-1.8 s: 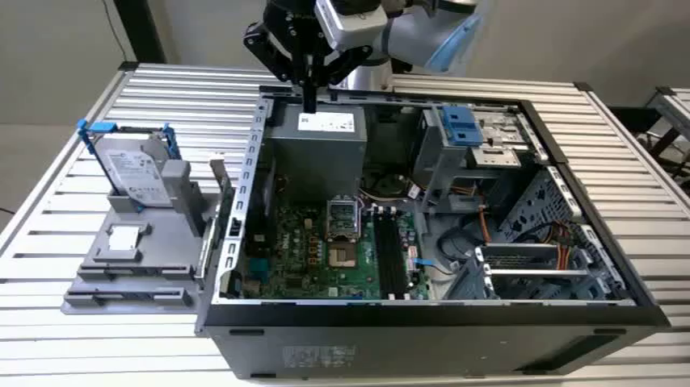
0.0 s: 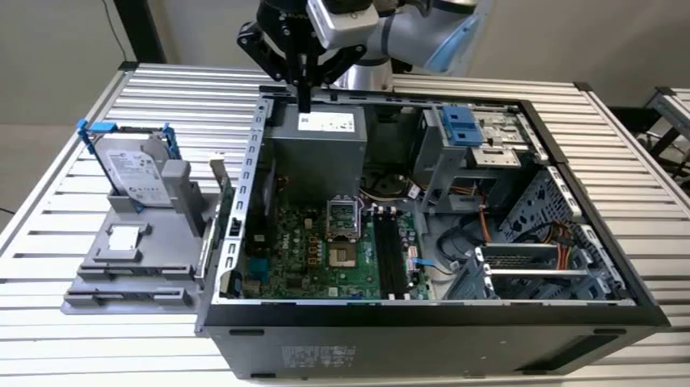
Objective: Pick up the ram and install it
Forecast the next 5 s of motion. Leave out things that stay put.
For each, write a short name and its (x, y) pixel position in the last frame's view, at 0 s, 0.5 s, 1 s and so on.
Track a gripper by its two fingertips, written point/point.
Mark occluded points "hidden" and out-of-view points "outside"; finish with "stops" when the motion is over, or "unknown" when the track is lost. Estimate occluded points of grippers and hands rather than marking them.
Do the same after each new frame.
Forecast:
gripper: (306, 108)/(306, 108) (297, 108)/(297, 108) (286, 107)/(286, 107) (276, 107)/(276, 107) (267, 106)/(267, 106) (259, 106)/(259, 106) (250, 105)/(250, 105) (239, 104)/(239, 104) (228, 104)/(228, 104) (217, 103)/(217, 103) (204, 103)/(204, 103)

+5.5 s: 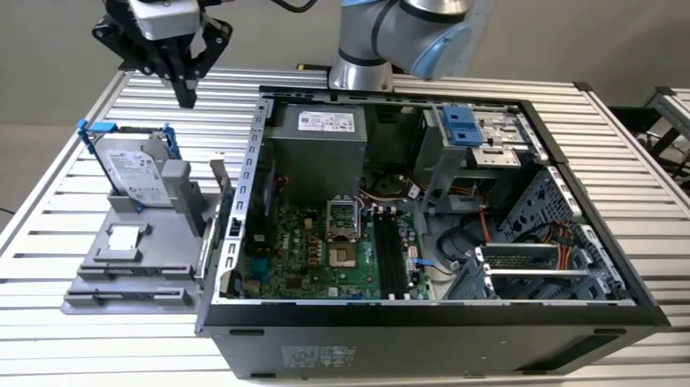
gripper: (190, 102)/(190, 102) (176, 101)/(176, 101) (164, 101)/(164, 101) (150, 100)/(150, 100) (136, 100)/(136, 100) (122, 99)/(122, 99) (114, 99)/(114, 99) (113, 99)/(113, 99) (109, 104)/(109, 104) (104, 110)/(104, 110) (100, 117)/(100, 117)

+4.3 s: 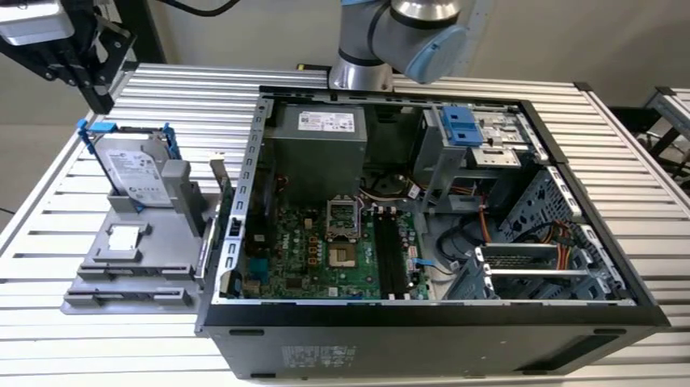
gripper: (105, 108)/(105, 108) (102, 114)/(102, 114) (97, 123)/(97, 123) (90, 135)/(90, 135) (83, 149)/(83, 149) (75, 164)/(75, 164) (66, 180)/(66, 180) (58, 194)/(58, 194) stops

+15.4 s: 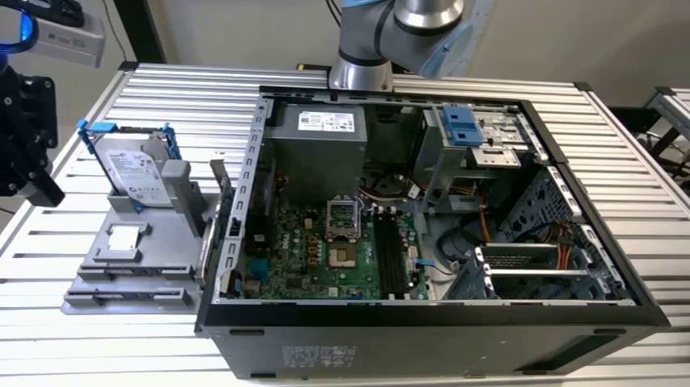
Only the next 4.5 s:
gripper: (51, 199)/(51, 199) (51, 199)/(51, 199) (52, 198)/(52, 198) (53, 198)/(53, 198) (53, 196)/(53, 196) (54, 196)/(54, 196) (58, 196)/(58, 196) (58, 196)/(58, 196) (58, 196)/(58, 196) (68, 153)/(30, 228)

